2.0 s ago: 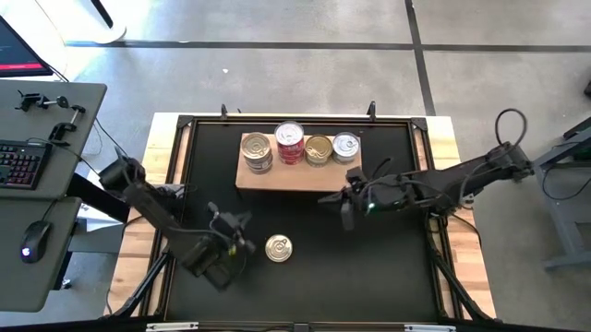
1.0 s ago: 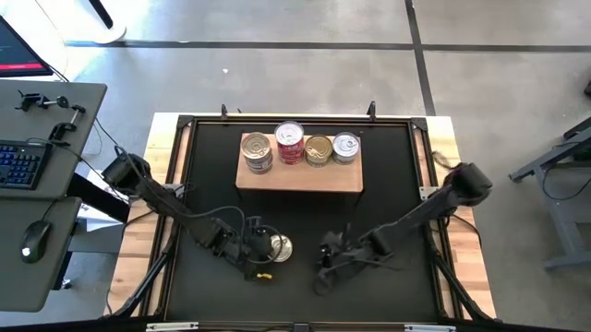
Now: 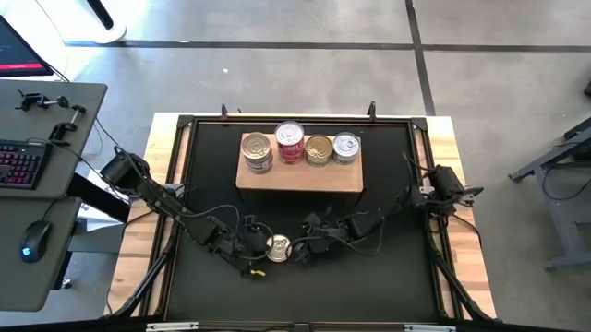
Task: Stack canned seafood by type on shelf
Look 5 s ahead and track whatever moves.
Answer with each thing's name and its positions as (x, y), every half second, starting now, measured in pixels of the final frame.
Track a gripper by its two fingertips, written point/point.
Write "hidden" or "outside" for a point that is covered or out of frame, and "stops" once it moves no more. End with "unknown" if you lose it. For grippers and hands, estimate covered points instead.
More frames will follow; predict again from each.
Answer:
gold-lidded seafood can: (278, 247) (278, 247) (274, 251) (274, 251) (274, 251) hidden hidden hidden (252, 150) (253, 146) (253, 141)
left gripper: (272, 236)/(265, 256) (272, 236)/(265, 256) (270, 238)/(263, 257) (255, 234)/(252, 244) (244, 232)/(244, 235) (245, 232)/(245, 234) (235, 223)/(235, 226) (218, 220)/(218, 223) (206, 217)/(206, 219) (209, 216)/(209, 218) (212, 216)/(212, 218)
right gripper: (289, 241)/(294, 261) (281, 237)/(285, 259) (276, 241)/(281, 261) (272, 241)/(277, 262) (269, 239)/(273, 261) (269, 234)/(273, 257) (270, 235)/(274, 258) (261, 198)/(267, 218) (247, 147)/(256, 163) (248, 142)/(255, 160) (248, 136)/(255, 156)

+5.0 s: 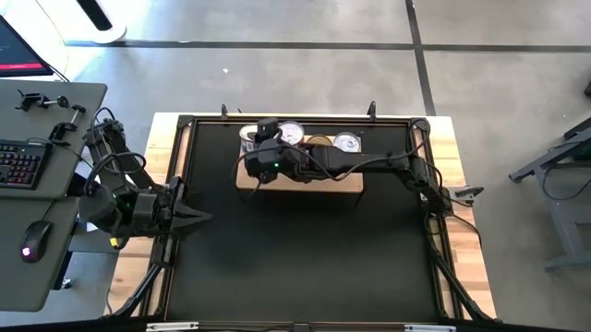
left gripper: (212, 216)/(212, 218) (213, 216)/(213, 218) (213, 217)/(213, 219) (214, 210)/(214, 212) (215, 204)/(215, 206) (219, 197)/(219, 199) (223, 190)/(223, 192) (228, 184)/(228, 186) stops
right gripper: (248, 136)/(255, 156) (248, 136)/(254, 156) (248, 136)/(256, 156) (249, 156)/(255, 169) (249, 177)/(254, 182) (283, 185)/(287, 188) (326, 190)/(327, 193) (358, 192)/(358, 195) (360, 197)/(360, 200) (366, 201)/(366, 203) (375, 191)/(375, 193)

